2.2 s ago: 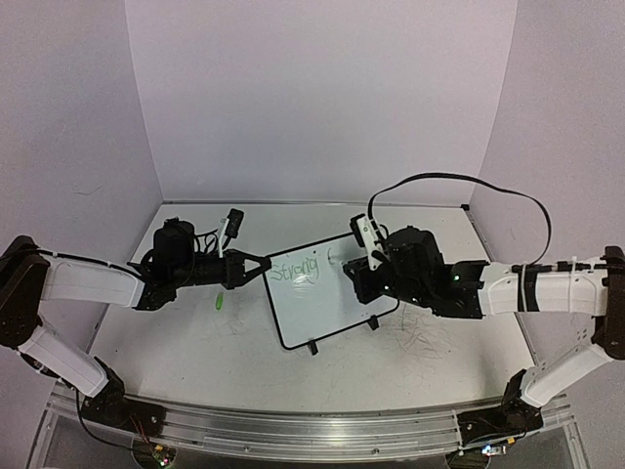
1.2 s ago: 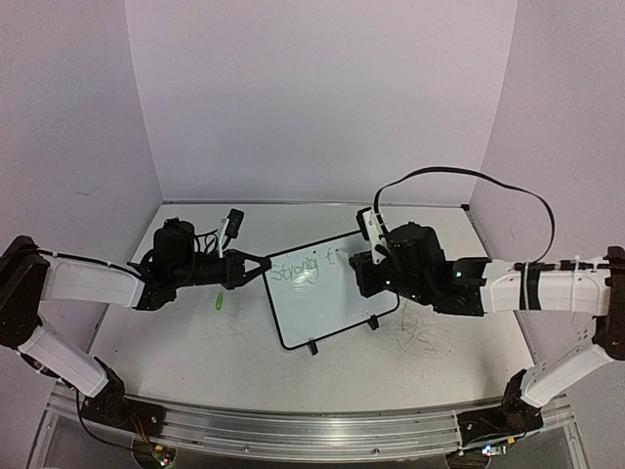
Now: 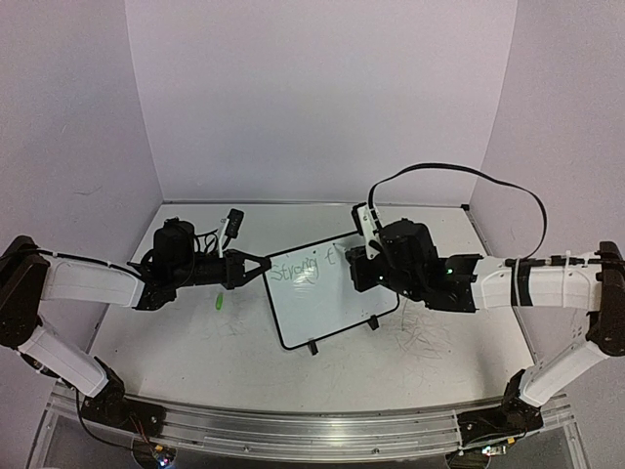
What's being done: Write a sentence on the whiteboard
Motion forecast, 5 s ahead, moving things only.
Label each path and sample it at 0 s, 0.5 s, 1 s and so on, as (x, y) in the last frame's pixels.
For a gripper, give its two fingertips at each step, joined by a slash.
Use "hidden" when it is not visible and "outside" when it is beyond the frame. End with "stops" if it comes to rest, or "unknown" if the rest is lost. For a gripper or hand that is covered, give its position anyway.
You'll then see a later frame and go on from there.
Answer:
white marker with green tip: (348, 253) (349, 259) (350, 265) (351, 269) (350, 269) (350, 268) (350, 265) (350, 262) (351, 263) (353, 267) (365, 256)
right gripper: (349, 250)/(346, 256) (350, 257)/(347, 263) (351, 263)/(348, 269) (352, 266)/(349, 272) (351, 266)/(348, 272) (351, 265)/(348, 271) (351, 263)/(347, 269) (351, 259)/(347, 265) (352, 260)/(348, 266) (354, 265)/(350, 270) (366, 253)/(363, 259)

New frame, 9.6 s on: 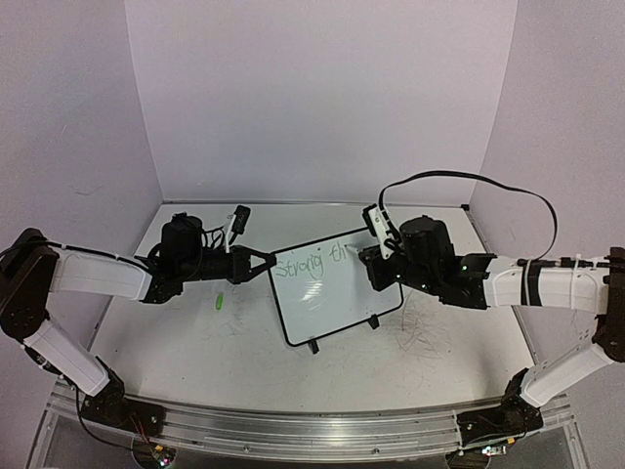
white marker with green tip: (360, 254) (360, 255) (360, 255) (361, 257) (362, 263) (362, 267) (362, 264) (362, 259) (367, 256) stops
right gripper: (361, 251)/(358, 257) (362, 252)/(359, 258) (362, 253)/(359, 258) (362, 254)/(359, 260) (363, 261)/(360, 267) (363, 265)/(360, 271) (363, 261)/(360, 267) (363, 257)/(360, 263) (368, 254)/(365, 260) stops

